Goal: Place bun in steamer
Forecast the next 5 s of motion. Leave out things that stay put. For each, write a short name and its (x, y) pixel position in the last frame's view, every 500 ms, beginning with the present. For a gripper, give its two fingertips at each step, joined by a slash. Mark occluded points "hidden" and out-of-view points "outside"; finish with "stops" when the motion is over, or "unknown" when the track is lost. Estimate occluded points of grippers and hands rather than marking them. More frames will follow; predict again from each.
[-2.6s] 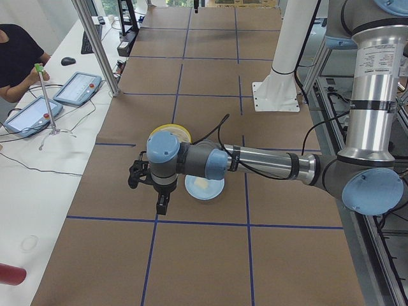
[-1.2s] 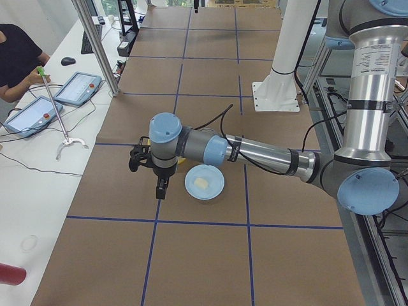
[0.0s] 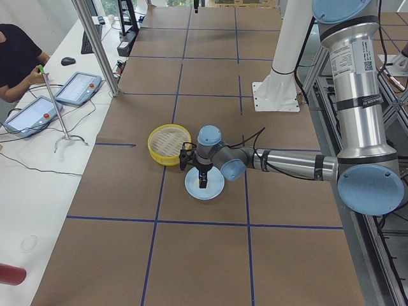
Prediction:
pale cream bun: (201, 183) (201, 183) (201, 183) (201, 183) (201, 183) (201, 182) (201, 180) (202, 177) (202, 174) (198, 167) (190, 157)
robot's left gripper: (201, 187)/(201, 170) (195, 189)/(195, 172) (197, 189)/(198, 173) (200, 190)/(201, 174) (202, 191)/(203, 176) (202, 190)/(203, 177) (202, 187)/(202, 179) (202, 185)/(202, 181) (203, 182)/(203, 178) (202, 171)/(203, 167) (181, 149)/(181, 145)

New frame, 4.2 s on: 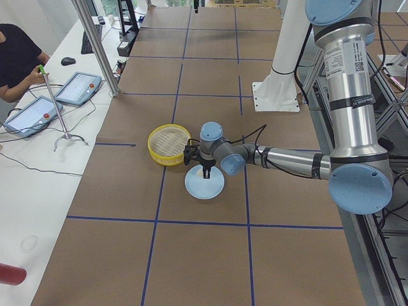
pale cream bun: (203, 173) (195, 164) (186, 152) (177, 140) (170, 132) (171, 135) (171, 139) stops
robot's left gripper: (205, 178)/(205, 174) (195, 165)/(195, 161) (174, 141)/(175, 137) (171, 131)/(171, 128) (173, 138)/(173, 135) (173, 144)/(173, 140) (172, 146)/(174, 139) (170, 140)/(172, 128) (160, 127)/(165, 114) (144, 153)/(153, 137) (158, 210)/(166, 189)

